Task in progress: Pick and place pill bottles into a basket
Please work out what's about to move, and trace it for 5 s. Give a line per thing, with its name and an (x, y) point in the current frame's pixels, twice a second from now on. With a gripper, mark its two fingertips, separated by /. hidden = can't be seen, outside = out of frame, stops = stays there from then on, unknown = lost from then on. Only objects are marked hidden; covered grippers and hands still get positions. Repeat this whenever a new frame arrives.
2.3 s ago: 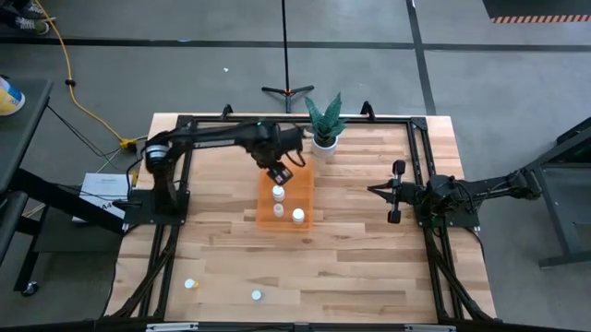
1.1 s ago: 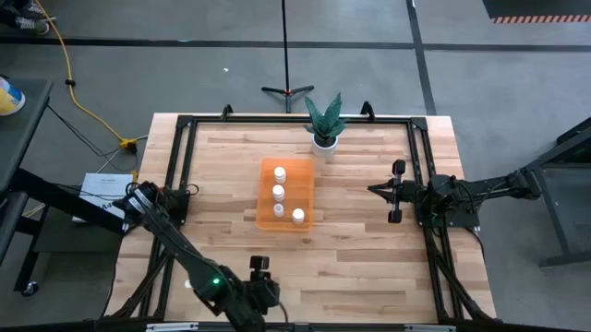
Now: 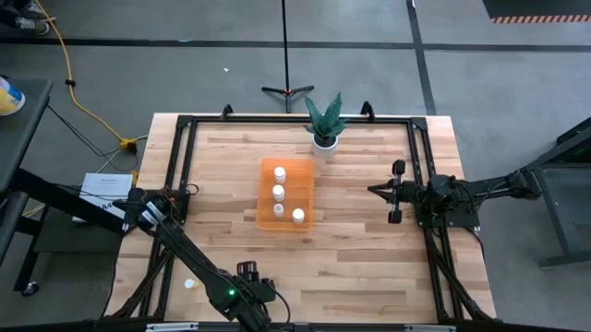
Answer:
robot's left gripper: (258, 284)/(260, 306) (258, 284)/(261, 306) (259, 282)/(261, 304) (258, 287)/(260, 302) (260, 287)/(260, 297) (269, 264)/(268, 273) (281, 227)/(279, 236) (282, 213)/(281, 222) (281, 209)/(280, 219) (280, 212)/(279, 223) (264, 210)/(265, 221)

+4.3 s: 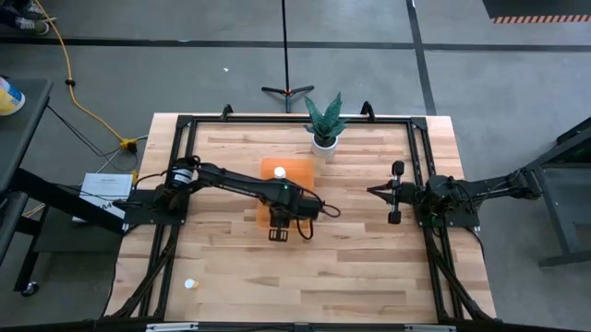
robot's left gripper: (281, 212)/(281, 221) (274, 211)/(274, 222) (246, 228)/(249, 239) (212, 273)/(220, 283) (184, 281)/(195, 294) (192, 274)/(208, 294) (191, 273)/(203, 292) (187, 274)/(198, 294) stops

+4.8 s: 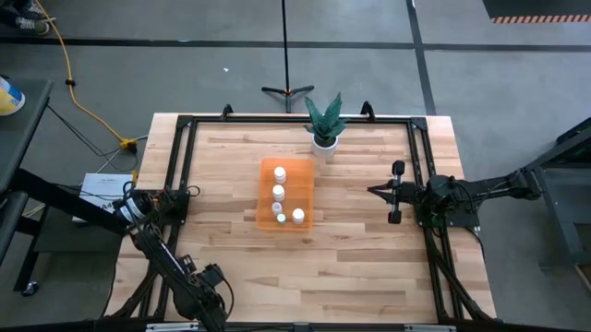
robot's left gripper: (187, 274)/(196, 293) (190, 276)/(196, 289) (191, 278)/(195, 288) (191, 280)/(195, 289) (235, 261)/(238, 271) (261, 229)/(263, 238) (264, 218)/(266, 227) (269, 211)/(271, 220) (268, 201)/(270, 210) stops

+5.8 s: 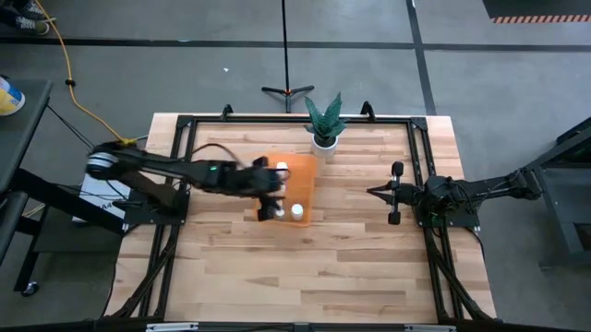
robot's left gripper: (284, 182)/(286, 197) (250, 183)/(251, 198) (237, 194)/(237, 195) (232, 183)/(232, 185) (236, 183)/(236, 186) (236, 185)/(236, 187) (234, 189)/(234, 190) (234, 184)/(234, 192) stops

